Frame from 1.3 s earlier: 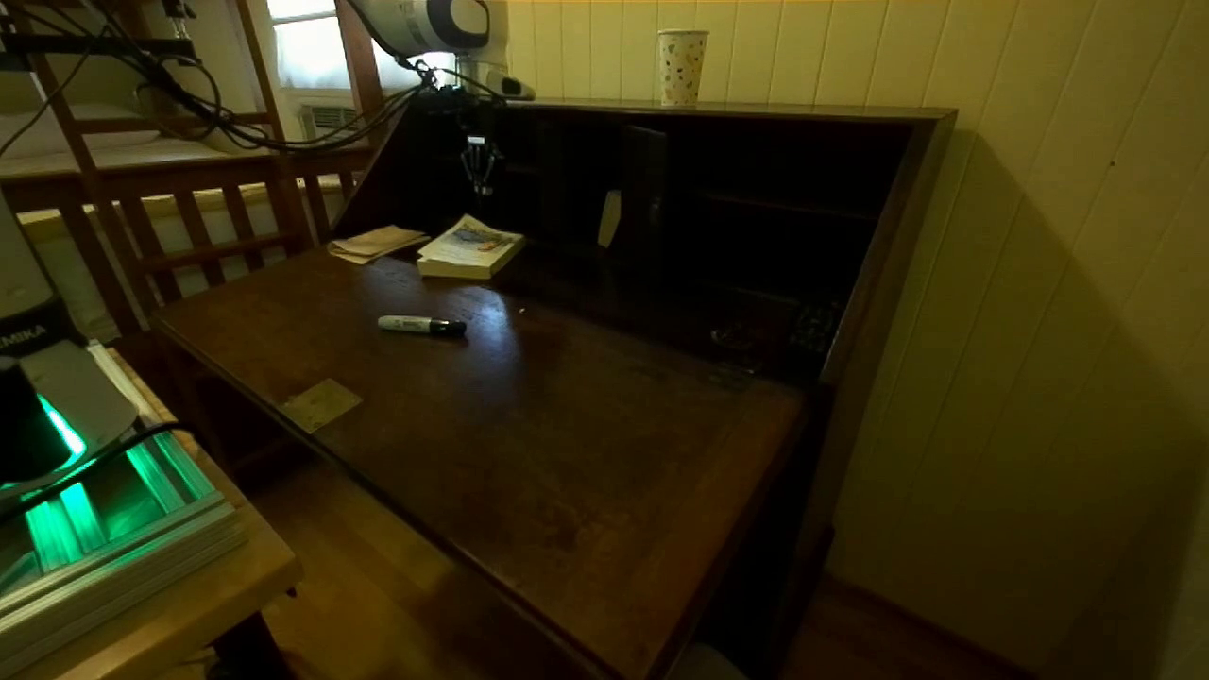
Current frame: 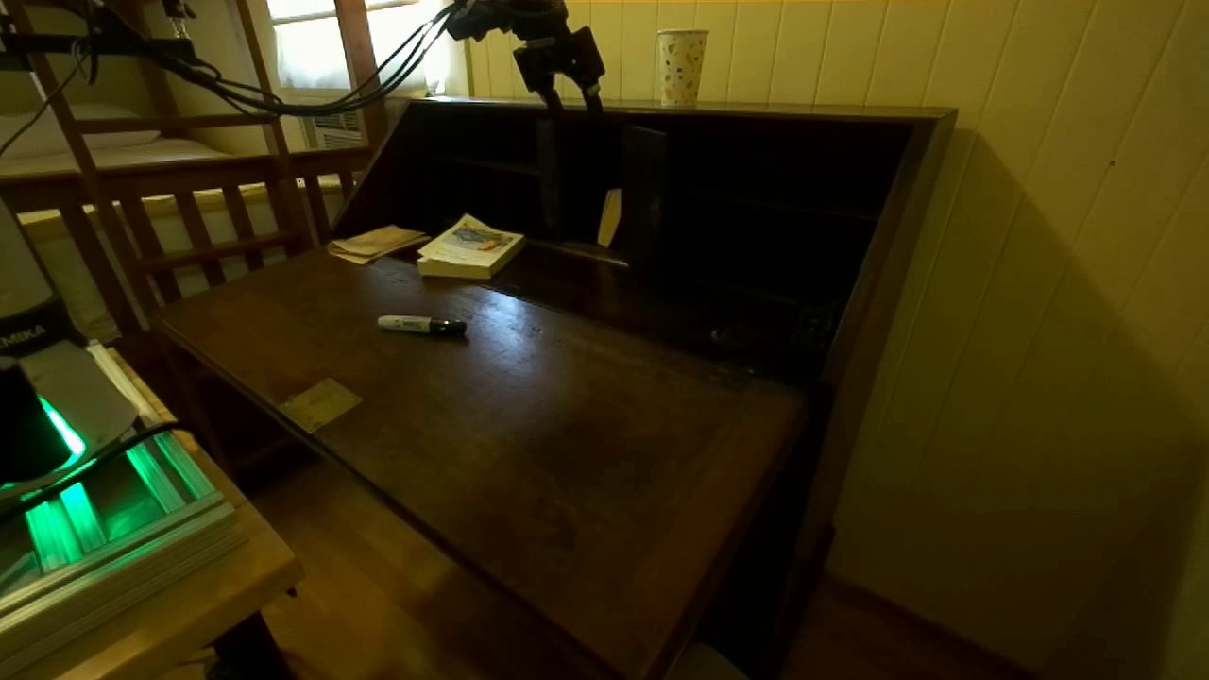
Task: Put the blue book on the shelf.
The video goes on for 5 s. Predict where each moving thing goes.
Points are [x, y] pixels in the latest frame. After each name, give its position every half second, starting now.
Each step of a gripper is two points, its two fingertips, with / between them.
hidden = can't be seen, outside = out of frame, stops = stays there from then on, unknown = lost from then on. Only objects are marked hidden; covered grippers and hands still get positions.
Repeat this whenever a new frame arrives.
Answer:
small dark wooden cabinet door: [644, 202] [644, 202] [644, 202] [644, 202] [644, 202] [643, 202] [623, 201] [604, 200] [586, 194] stops
gripper: [598, 112]/[563, 116] [637, 90]/[591, 103] [654, 96]/[604, 109] [665, 121]/[614, 133] [673, 111]/[623, 122] [677, 133]/[625, 138] [646, 148]/[595, 143] [608, 157]/[559, 147] [578, 160]/[531, 149] [568, 164]/[522, 153] [575, 169]/[529, 161]

